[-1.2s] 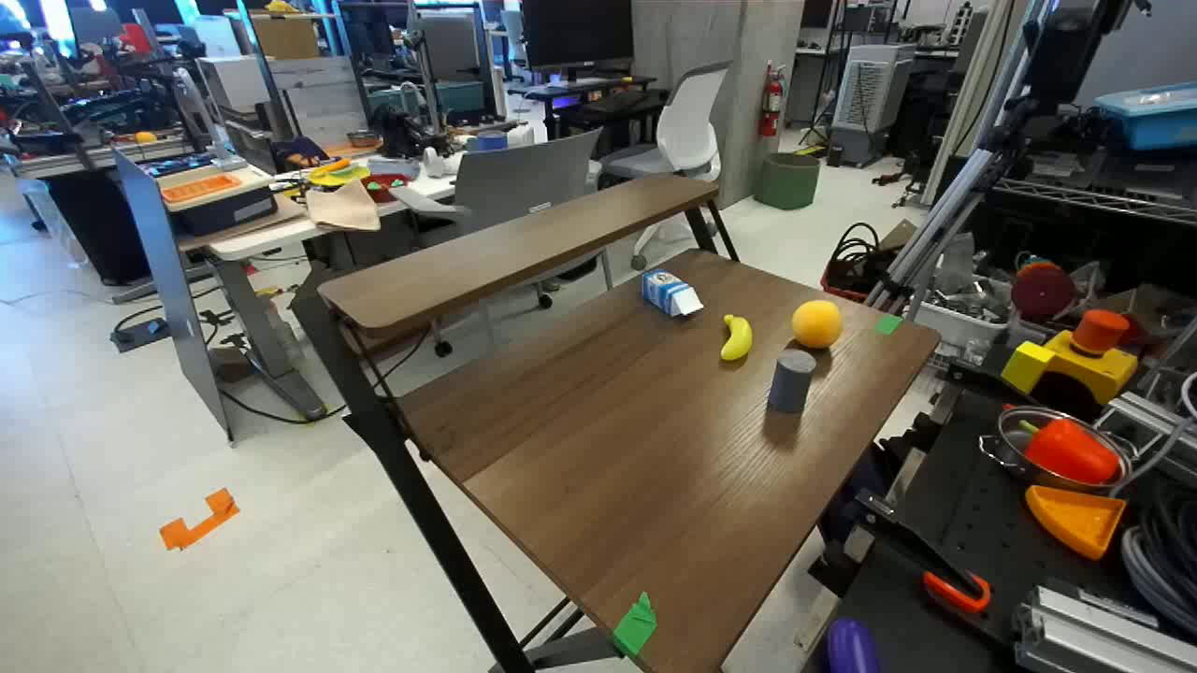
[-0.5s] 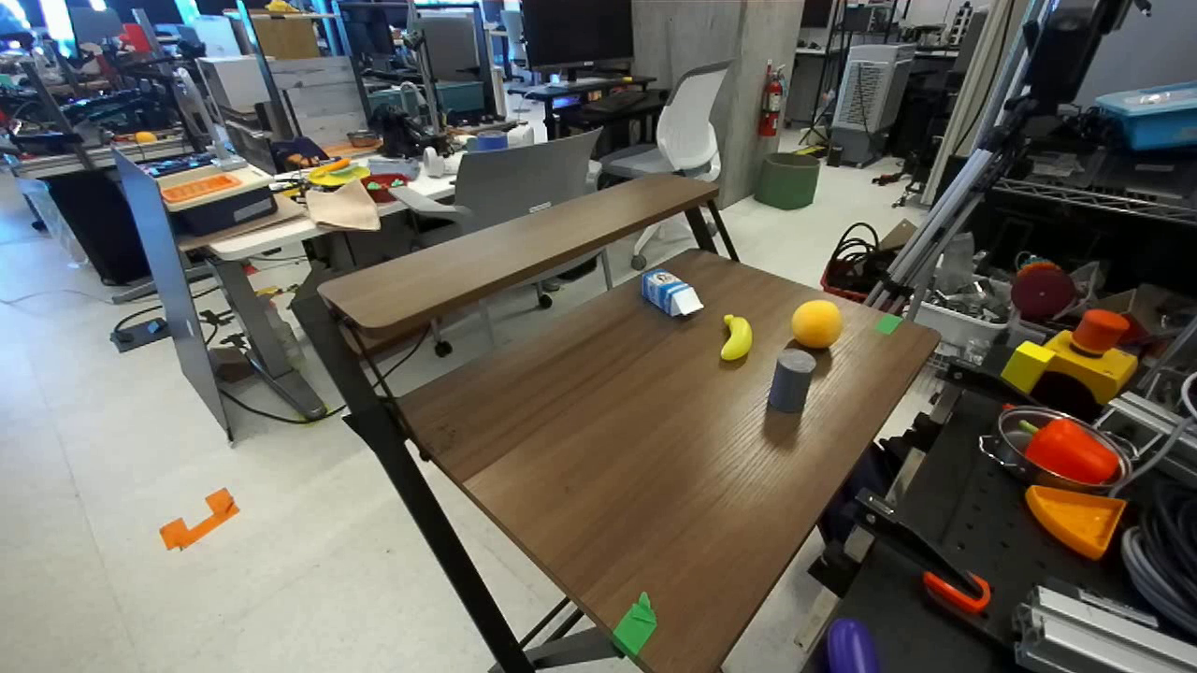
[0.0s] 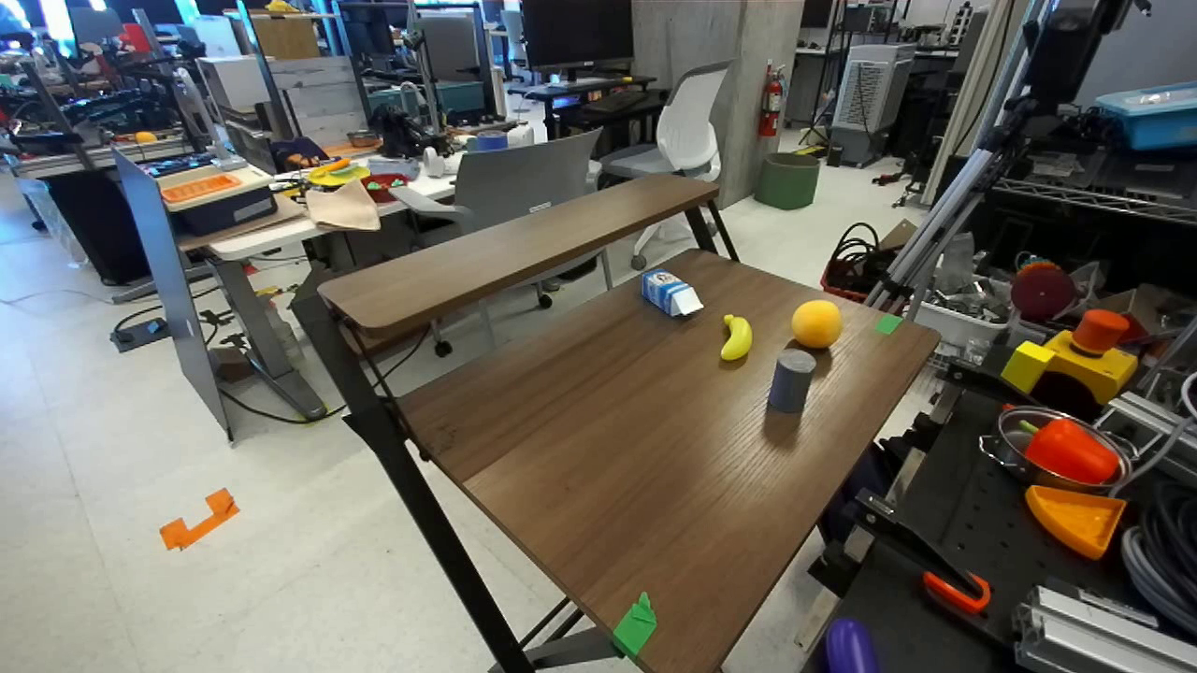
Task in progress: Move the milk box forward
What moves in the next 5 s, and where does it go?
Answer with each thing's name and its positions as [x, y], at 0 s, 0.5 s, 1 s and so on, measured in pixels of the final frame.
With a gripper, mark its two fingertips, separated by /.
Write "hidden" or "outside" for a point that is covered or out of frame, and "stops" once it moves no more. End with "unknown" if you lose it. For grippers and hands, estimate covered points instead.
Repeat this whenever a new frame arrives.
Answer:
blue and white milk carton: [670, 293] [670, 293] [670, 293] [670, 293] [670, 293] [670, 293] [670, 293] [669, 293] [666, 293] [662, 300] [660, 318]
gripper: [1053, 99]/[1046, 87] [1052, 100]/[1044, 88] [918, 119]/[882, 102] [792, 169]/[744, 159] [738, 205]/[687, 204] [718, 259]/[669, 267] [704, 290]/[658, 302] [691, 300]/[648, 314] [672, 301]/[651, 309] [671, 300]/[652, 310] [665, 322]/[649, 336]

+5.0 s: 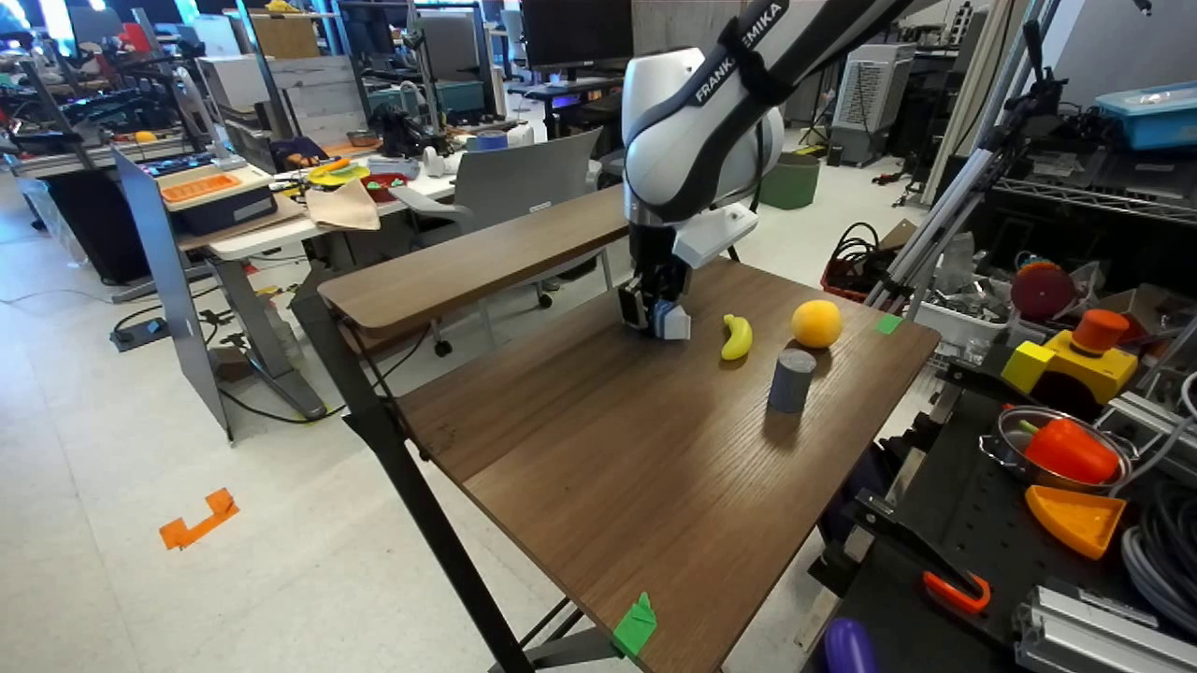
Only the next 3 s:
blue and white milk carton: [660, 318] [663, 359] [671, 379] [677, 388] [684, 397] stops
gripper: [665, 322]/[649, 336] [668, 366]/[655, 385] [673, 379]/[666, 403] [678, 387]/[674, 416] [694, 399]/[690, 458] [692, 399]/[687, 458] [684, 371]/[671, 430]

